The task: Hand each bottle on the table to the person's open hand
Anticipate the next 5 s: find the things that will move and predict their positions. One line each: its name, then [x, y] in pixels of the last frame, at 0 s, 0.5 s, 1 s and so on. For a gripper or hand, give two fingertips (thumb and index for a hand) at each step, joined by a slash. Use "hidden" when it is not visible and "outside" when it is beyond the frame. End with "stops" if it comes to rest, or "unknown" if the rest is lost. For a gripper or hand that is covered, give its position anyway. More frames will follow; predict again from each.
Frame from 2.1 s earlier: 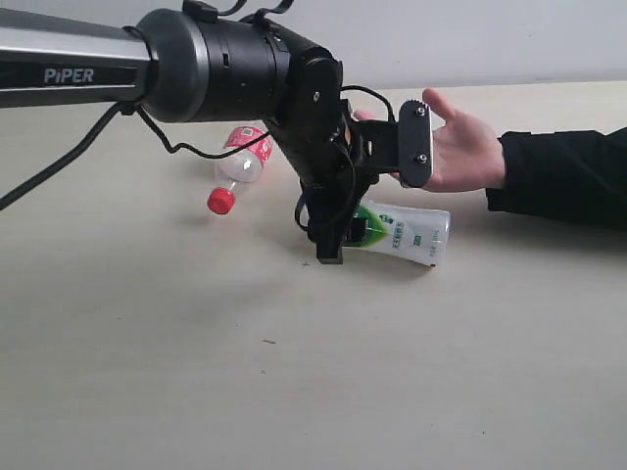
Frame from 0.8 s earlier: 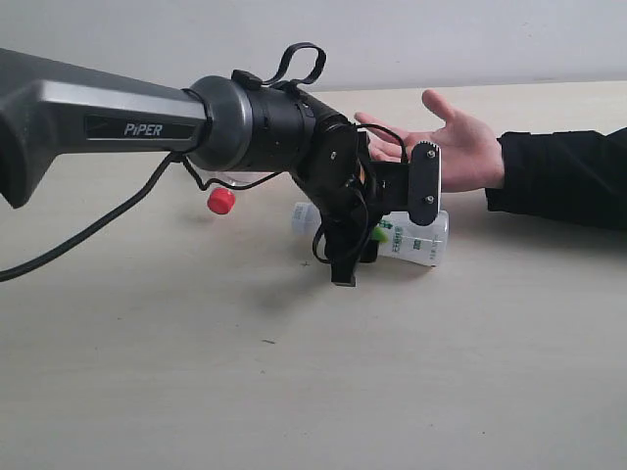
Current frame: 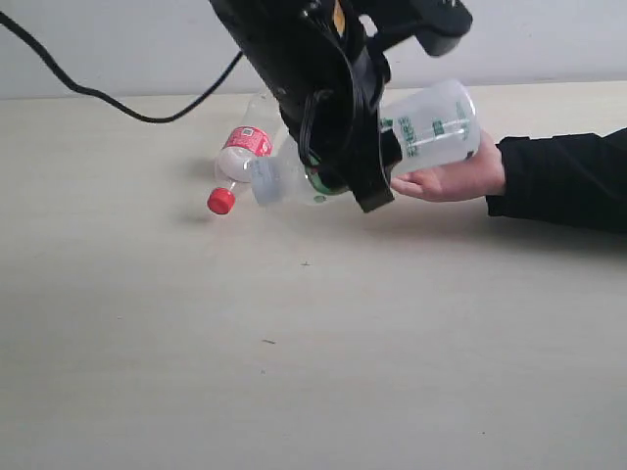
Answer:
white bottle with green label: [372, 146] [411, 118] [427, 133] [433, 155] [430, 163] [428, 165] [428, 166] [430, 167] [429, 166] [429, 165] [429, 161]
person's hand: [426, 110]/[355, 130] [424, 116]/[353, 138] [423, 119]/[353, 142] [426, 124]/[358, 151] [423, 128]/[360, 157] [421, 129]/[362, 157] [421, 129]/[363, 152] [421, 127]/[366, 139] [421, 126]/[366, 139] [422, 125]/[367, 139] [427, 124]/[368, 140]
robot's left gripper: [352, 133]/[379, 195] [348, 123]/[426, 128] [407, 127]/[477, 115] [413, 169]/[476, 157] [407, 177]/[468, 167] [407, 177]/[471, 167] [409, 181]/[474, 170] [412, 186]/[477, 175] [409, 169]/[487, 157] [422, 81]/[460, 75] [466, 62]/[467, 62]

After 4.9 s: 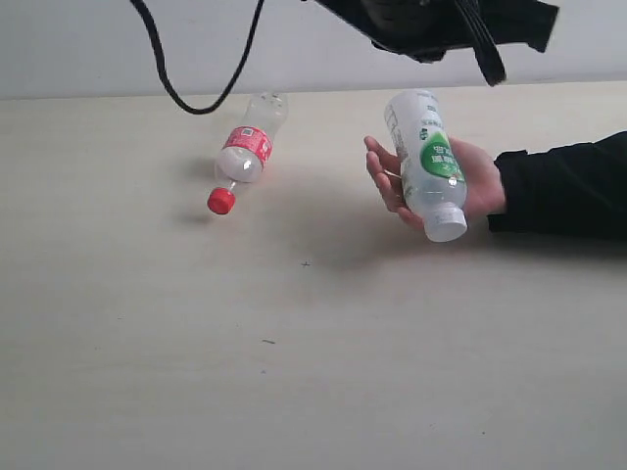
white bottle with green label: [427, 163] [434, 154] [447, 134] [515, 101] [621, 67] hidden hidden hidden hidden hidden hidden
person's hand: [423, 125]/[367, 139] [441, 117]/[372, 143] [459, 95]/[388, 151] [518, 61]/[450, 115] [602, 29]/[545, 41] outside outside outside outside outside outside
robot's left gripper: [439, 50]/[440, 50] [412, 75]/[414, 76] [106, 108]/[107, 108] outside outside [87, 231]/[87, 232] [50, 162]/[51, 162] [21, 138]/[22, 139] outside outside outside

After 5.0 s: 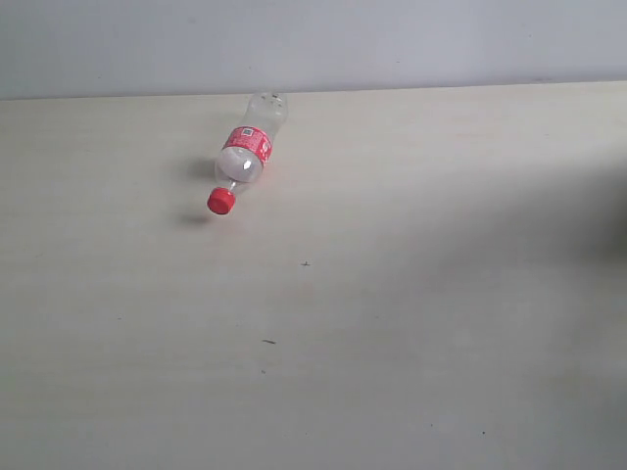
clear bottle with red cap and label: [249, 148] [249, 148] [249, 148] [249, 148] [249, 148] [249, 148] [249, 148] [250, 148] [252, 148] [248, 145] [200, 133]
person's hand: outside [602, 0]/[503, 3] [458, 51]/[378, 93] [441, 67]/[367, 108] [423, 83]/[356, 124] [415, 97]/[348, 156] [409, 111]/[347, 160] [405, 120]/[347, 163] stops
robot's left gripper: outside outside outside outside outside [140, 34]/[161, 46] [226, 76]/[249, 82] [247, 115]/[289, 127] [246, 134]/[297, 150] [248, 140]/[286, 152] [207, 27]/[256, 41]

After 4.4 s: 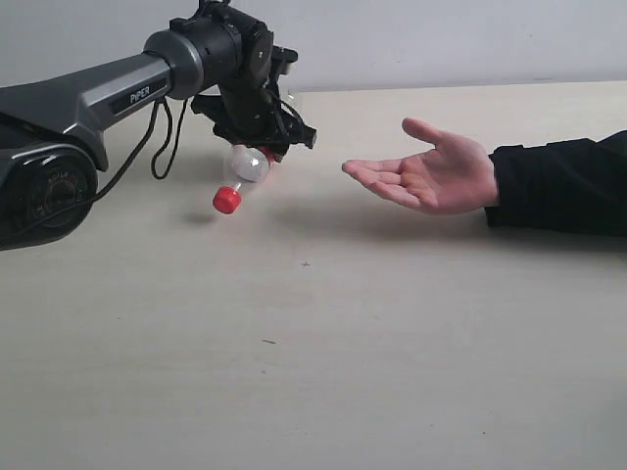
clear bottle with red cap and label: [258, 147] [210, 135] [162, 124] [226, 119] [364, 119] [439, 124] [443, 141] [449, 165] [449, 176] [452, 178] [450, 181]
person's hand: [405, 122]/[348, 163] [405, 123]/[348, 163] [405, 123]/[348, 163] [405, 124]/[348, 165] [405, 125]/[349, 166] [407, 127]/[351, 169] [409, 130]/[353, 170] [413, 135]/[357, 174] [415, 137]/[360, 176] [416, 137]/[362, 174] [416, 137]/[362, 169]
robot's left gripper: [252, 145]/[288, 158] [216, 33]/[264, 47] [128, 117]/[186, 125] [236, 129]/[293, 127] [357, 148]/[425, 149] [411, 121]/[480, 96] [446, 160]/[507, 139] [438, 165]/[493, 147] [437, 179]/[491, 163] [435, 180]/[498, 161] [435, 180]/[498, 161]

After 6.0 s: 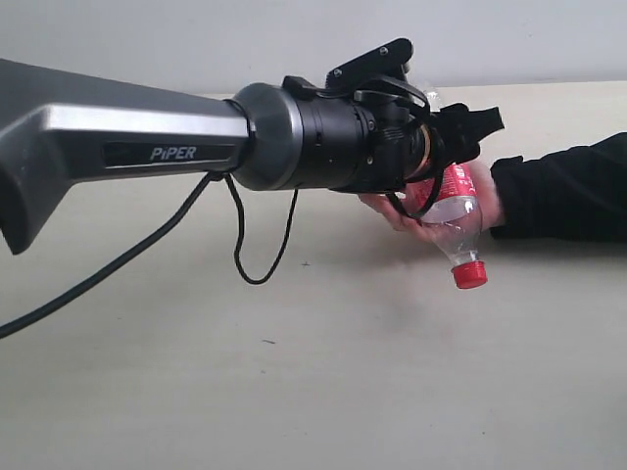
person's hand: [415, 137]/[362, 160] [414, 136]/[363, 156] [487, 87]/[441, 102] [559, 39]/[520, 48] [617, 0]/[582, 5] outside outside outside outside outside outside
robot's left gripper: [410, 160]/[473, 139] [364, 71]/[415, 60] outside outside [158, 30]/[158, 30] outside outside outside outside stops

